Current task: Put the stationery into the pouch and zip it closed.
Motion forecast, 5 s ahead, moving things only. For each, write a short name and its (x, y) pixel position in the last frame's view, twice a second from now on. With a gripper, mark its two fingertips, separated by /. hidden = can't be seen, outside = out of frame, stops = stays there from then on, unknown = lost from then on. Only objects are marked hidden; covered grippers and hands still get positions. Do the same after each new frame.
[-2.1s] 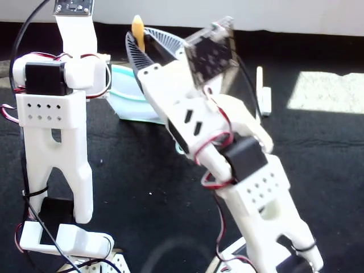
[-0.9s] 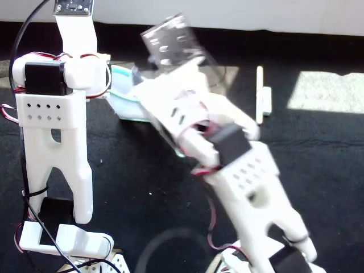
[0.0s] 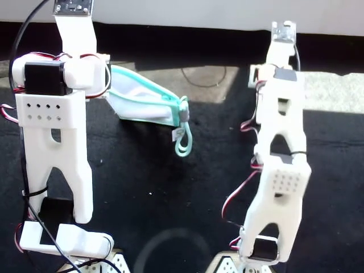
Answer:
white pen: (259, 95) (259, 95) (257, 95) (266, 72) (270, 67) (257, 77) (248, 108) (243, 158) (242, 191) (241, 192) (239, 186)
right gripper: (257, 88)/(274, 88) (254, 93)/(269, 92) (254, 93)/(260, 93) (263, 71)/(270, 71) (267, 63)/(274, 64) (252, 70)/(260, 69) (241, 96)/(249, 94) (235, 143)/(242, 141) (233, 175)/(240, 172) (231, 176)/(238, 174) (230, 171)/(237, 168)

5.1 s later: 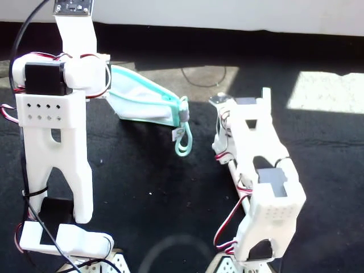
white pen: (239, 185) (240, 180) (232, 137) (176, 48) (133, 63) (133, 84) hidden hidden hidden hidden hidden
right gripper: (230, 169)/(237, 167) (230, 163)/(237, 160) (223, 114)/(233, 111) (176, 24)/(195, 20) (122, 45)/(137, 40) (125, 79)/(138, 73) (166, 84)/(182, 79) (265, 86)/(282, 87) (266, 88)/(280, 90) (267, 91)/(279, 93) (268, 93)/(278, 96)

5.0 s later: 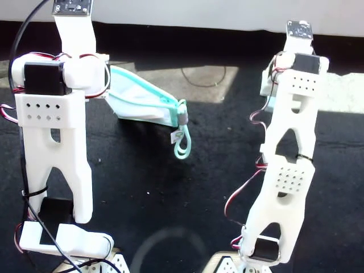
white and blue eraser: (272, 98) (256, 133) (241, 168) (233, 188) (233, 192) (233, 195) (227, 196) (226, 186) (203, 80) (135, 66) (127, 72)
right gripper: (268, 93)/(278, 96) (252, 129)/(261, 129) (236, 164)/(245, 163) (228, 184)/(238, 182) (227, 185)/(237, 182) (225, 185)/(236, 181) (220, 185)/(229, 182) (218, 175)/(228, 172) (190, 77)/(210, 70) (124, 62)/(142, 54) (115, 69)/(133, 61)

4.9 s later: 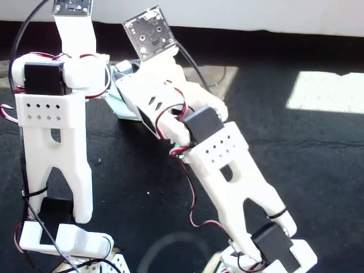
mesh pouch with teal zipper: (144, 98) (144, 98) (143, 100) (143, 99) (142, 99) (141, 98) (141, 98) (140, 97) (137, 97) stops
right gripper: (114, 69)/(132, 61) (119, 69)/(136, 61) (135, 79)/(153, 72) (159, 81)/(179, 73) (177, 118)/(194, 108) (172, 123)/(188, 111) (170, 119)/(182, 110) (167, 107)/(175, 101) (155, 104)/(161, 100) (150, 103)/(156, 99) (150, 102)/(156, 97)

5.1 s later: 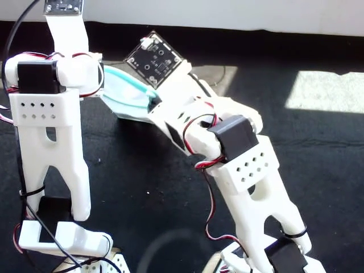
orange pen: hidden hidden (142, 115) (148, 114) (153, 120) (159, 123) (164, 122) (164, 122) hidden (177, 124) hidden
white pen: hidden hidden (141, 109) (147, 106) (153, 113) (158, 116) (163, 114) (163, 114) hidden (176, 117) hidden
white and blue eraser: hidden hidden (130, 104) (136, 101) hidden hidden (154, 109) (155, 109) hidden hidden hidden
mesh pouch with teal zipper: (136, 97) (139, 98) (140, 88) (150, 86) (159, 94) (162, 97) (162, 94) (167, 96) (183, 101) (175, 97) (176, 96)
left gripper: (96, 78)/(100, 77) (91, 74)/(124, 68) (65, 106)/(86, 101) (99, 88)/(124, 83) (117, 76)/(146, 70) (118, 76)/(145, 71) (112, 83)/(137, 80) (112, 80)/(146, 76) (110, 71)/(150, 61) (120, 94)/(160, 91) (148, 103)/(192, 103)
right gripper: (150, 102)/(156, 97) (163, 94)/(169, 89) (157, 68)/(163, 63) (167, 70)/(174, 65) (173, 81)/(179, 76) (174, 79)/(180, 74) (174, 73)/(180, 68) (176, 68)/(182, 63) (186, 61)/(192, 56) (180, 60)/(186, 55) (181, 57)/(187, 53)

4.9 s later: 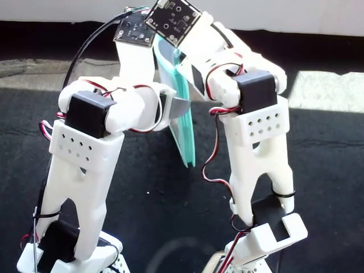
white pen: hidden hidden hidden (170, 118) (167, 118) hidden hidden (139, 162) (166, 134) (177, 124) (178, 125)
white and blue eraser: hidden hidden hidden (177, 108) (174, 108) hidden hidden hidden (194, 123) stops
mesh pouch with teal zipper: (175, 97) (180, 96) (176, 92) (172, 100) (167, 96) (159, 101) (152, 112) (150, 119) (169, 110) (176, 107) (177, 109)
left gripper: (148, 105)/(191, 105) (151, 97)/(200, 94) (148, 98)/(193, 95) (146, 93)/(188, 81) (151, 93)/(173, 87) (150, 97)/(155, 97) (145, 104)/(150, 103) (142, 109)/(149, 108) (145, 109)/(161, 109) (147, 107)/(167, 110) (148, 106)/(168, 112)
right gripper: (179, 58)/(185, 53) (188, 54)/(194, 49) (191, 52)/(197, 47) (195, 53)/(201, 48) (195, 56)/(201, 52) (193, 51)/(200, 46) (192, 53)/(199, 48) (190, 56)/(196, 51) (180, 61)/(186, 56) (177, 63)/(183, 59) (178, 64)/(185, 59)

